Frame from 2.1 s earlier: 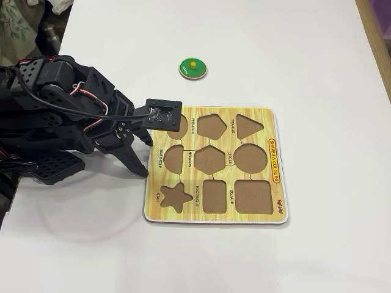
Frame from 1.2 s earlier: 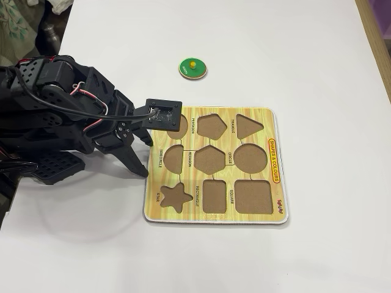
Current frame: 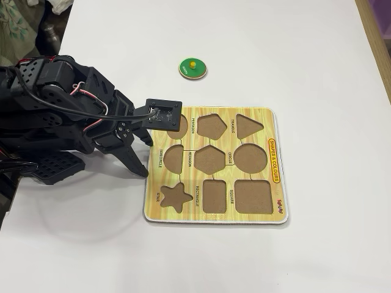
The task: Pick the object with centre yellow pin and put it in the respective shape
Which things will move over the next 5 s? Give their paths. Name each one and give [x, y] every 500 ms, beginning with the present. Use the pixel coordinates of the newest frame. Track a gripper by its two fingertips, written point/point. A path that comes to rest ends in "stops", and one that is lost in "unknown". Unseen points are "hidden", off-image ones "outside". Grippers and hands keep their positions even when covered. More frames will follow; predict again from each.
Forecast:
black robot gripper: [147, 176]/[152, 145] [141, 172]/[146, 142] [154, 144]/[150, 117] [172, 106]/[158, 83] [187, 76]/[167, 59] [195, 65]/[174, 50] [198, 74]/[177, 59] [200, 80]/[179, 64] [201, 78]/[182, 64] [196, 75]/[183, 65] [195, 74]/[184, 65]

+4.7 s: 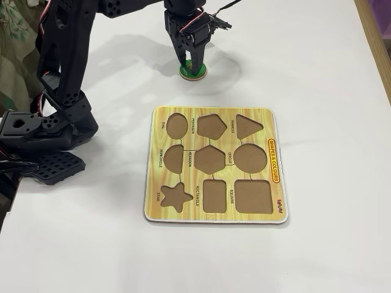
green round puzzle piece with yellow pin: [193, 69] [193, 69] [193, 69] [193, 69] [193, 69] [193, 70] [198, 77] [219, 108] [241, 139] [246, 147] [252, 155]
black robot gripper: [195, 74]/[183, 65] [196, 73]/[184, 65] [196, 73]/[185, 64] [197, 72]/[187, 64] [198, 71]/[189, 64] [197, 71]/[190, 65] [200, 78]/[196, 71] [222, 110]/[219, 102] [243, 142]/[242, 132] [248, 150]/[247, 140] [254, 158]/[253, 149]

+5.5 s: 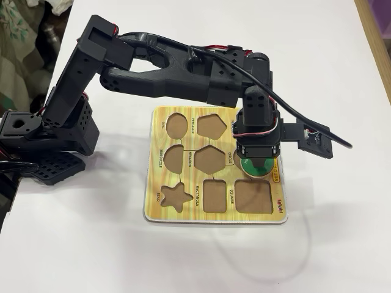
green round puzzle piece with yellow pin: [257, 163] [254, 159] [251, 155] [249, 154] [249, 157] [252, 157] [256, 154] [255, 156] [254, 159] stops
black robot gripper: [259, 167]/[258, 157] [256, 162]/[255, 153] [252, 158]/[252, 149] [250, 157]/[250, 148] [250, 161]/[250, 152] [254, 160]/[254, 151] [258, 157]/[258, 147] [258, 159]/[257, 150] [256, 162]/[256, 153] [254, 163]/[253, 153] [254, 164]/[252, 149]

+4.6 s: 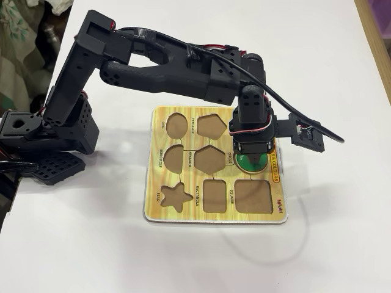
black robot gripper: [254, 164]/[253, 153] [254, 164]/[252, 148] [253, 156]/[247, 140] [242, 143]/[238, 127] [210, 126]/[210, 109] [180, 118]/[180, 100] [170, 114]/[170, 97] [161, 136]/[161, 120] [157, 153]/[157, 137] stops

